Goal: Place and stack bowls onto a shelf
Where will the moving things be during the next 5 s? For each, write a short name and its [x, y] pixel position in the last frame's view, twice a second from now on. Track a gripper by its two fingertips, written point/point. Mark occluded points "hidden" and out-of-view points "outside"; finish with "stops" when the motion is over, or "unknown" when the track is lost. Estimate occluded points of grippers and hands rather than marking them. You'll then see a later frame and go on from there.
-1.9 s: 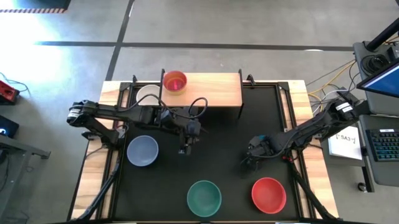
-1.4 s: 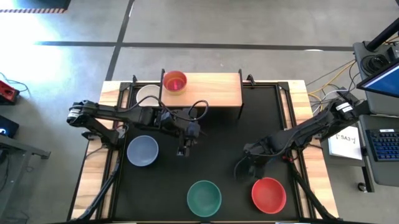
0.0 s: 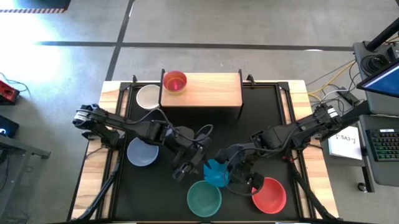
small bright blue bowl: [216, 173] [214, 173] [213, 174] [213, 169] [209, 148] [196, 114] [184, 84] [174, 74] [174, 79] stops
left gripper: [211, 167]/[199, 174] [208, 174]/[200, 179] [204, 179]/[201, 181] [204, 177]/[201, 178] [201, 157]/[198, 158] [189, 123]/[187, 124] [178, 93]/[175, 94] [171, 84]/[168, 85] [171, 87]/[167, 89] [172, 86]/[165, 90] [170, 95]/[160, 100]
right gripper: [224, 177]/[227, 179] [224, 176]/[227, 178] [223, 177]/[228, 178] [222, 171]/[231, 176] [223, 155]/[236, 167] [229, 142]/[240, 156] [233, 132]/[244, 147] [231, 132]/[243, 147] [232, 132]/[243, 147] [233, 132]/[243, 147] [236, 129]/[243, 146]

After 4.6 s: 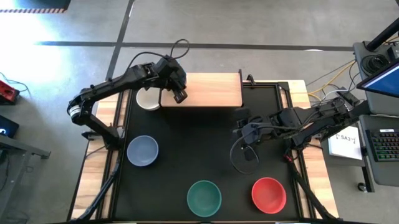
lavender blue bowl: [143, 151] [143, 151] [143, 151] [143, 150] [143, 150] [154, 150] [191, 154] [211, 164] [220, 162] [226, 161] [227, 161]
left gripper: [173, 86]/[165, 91] [169, 103]/[159, 107] [164, 139]/[153, 143] [160, 146]/[155, 149] [156, 152]/[156, 154] [163, 156]/[165, 158] [191, 162]/[191, 165] [203, 176]/[202, 178] [210, 173]/[208, 176] [216, 170]/[212, 174] [218, 166]/[210, 175]
right gripper: [233, 132]/[243, 147] [236, 129]/[243, 146] [236, 129]/[243, 146] [236, 131]/[243, 147] [236, 132]/[243, 148] [235, 134]/[243, 149] [231, 138]/[241, 152] [228, 145]/[239, 159] [227, 149]/[238, 164] [229, 154]/[238, 166] [234, 160]/[238, 165]

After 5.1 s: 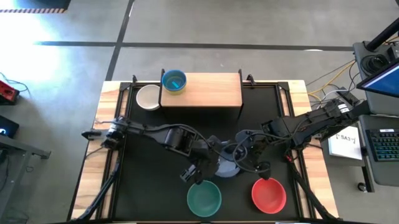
lavender blue bowl: [227, 161] [228, 155] [224, 125] [221, 96] [219, 85] stops
left gripper: [219, 165]/[210, 175] [219, 163]/[209, 174] [214, 133]/[207, 147] [210, 116]/[203, 131] [208, 113]/[202, 128] [205, 111]/[199, 126] [204, 111]/[198, 126] [203, 111]/[197, 126] [203, 113]/[196, 128] [200, 121]/[194, 136] [196, 135]/[188, 149]
right gripper: [235, 162]/[238, 164] [237, 156]/[239, 159] [231, 130]/[233, 132] [225, 105]/[226, 108] [222, 96]/[223, 99] [222, 97]/[223, 100] [221, 95]/[224, 103] [222, 95]/[227, 108] [227, 101]/[232, 114] [242, 140]/[249, 152] [250, 165]/[259, 177]

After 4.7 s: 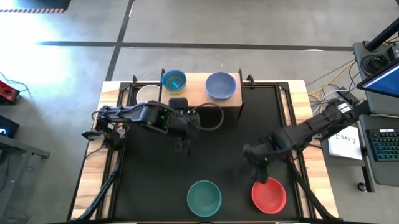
red bowl: [269, 195] [269, 195] [269, 195] [267, 195] [261, 180] [247, 144] [234, 107] [225, 83] [224, 82] stops
left gripper: [199, 126]/[193, 141] [194, 141]/[186, 155] [191, 150]/[181, 164] [191, 150]/[181, 164] [191, 150]/[181, 164] [191, 150]/[181, 164] [191, 150]/[181, 164] [191, 150]/[181, 164] [191, 150]/[181, 164] [191, 150]/[181, 163] [198, 159]/[189, 173]
right gripper: [248, 157]/[256, 170] [251, 170]/[261, 182] [254, 178]/[263, 189] [256, 180]/[260, 185] [254, 167]/[256, 169] [247, 132]/[249, 132] [240, 98]/[242, 96] [236, 76]/[238, 73] [235, 74]/[238, 72] [232, 75]/[241, 71] [234, 79]/[246, 75]

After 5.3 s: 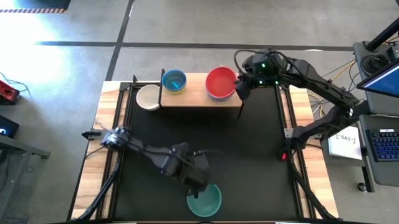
green bowl: [204, 198] [204, 198] [204, 198] [204, 198] [203, 199] [204, 191] [212, 169] [219, 156] [222, 149] [225, 142] [228, 141]
left gripper: [206, 169]/[196, 183] [210, 185]/[201, 197] [211, 184]/[202, 196] [211, 181]/[204, 193] [209, 182]/[206, 189] [209, 174]/[208, 177] [214, 153]/[213, 156] [219, 139]/[219, 142] [222, 132]/[221, 135] [224, 125]/[224, 128] [226, 123]/[225, 128]
right gripper: [237, 83]/[249, 80] [236, 100]/[249, 100] [238, 105]/[251, 104] [238, 105]/[251, 104] [238, 105]/[251, 104] [238, 106]/[251, 105] [239, 110]/[251, 111] [237, 119]/[248, 124] [236, 128]/[246, 136] [239, 130]/[249, 138] [241, 130]/[249, 134]

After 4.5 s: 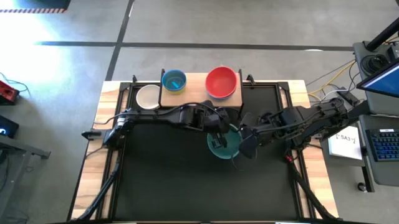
green bowl: [225, 142] [228, 141] [231, 140] [235, 140] [241, 142] [238, 127] [235, 111] [231, 97] [226, 85] [223, 79] [223, 80]
left gripper: [224, 125]/[224, 128] [226, 123]/[225, 128] [227, 122]/[227, 129] [229, 121]/[227, 130] [230, 121]/[227, 134] [222, 115]/[217, 128] [214, 108]/[207, 121] [207, 104]/[199, 117] [201, 102]/[192, 114] [197, 100]/[187, 112] [193, 100]/[184, 112]
right gripper: [239, 130]/[249, 138] [241, 130]/[249, 134] [244, 129]/[248, 130] [247, 129]/[250, 128] [251, 130]/[253, 129] [248, 115]/[250, 114] [245, 100]/[247, 99] [241, 88]/[244, 86] [237, 77]/[240, 75] [234, 72]/[238, 69] [233, 73]/[242, 69]

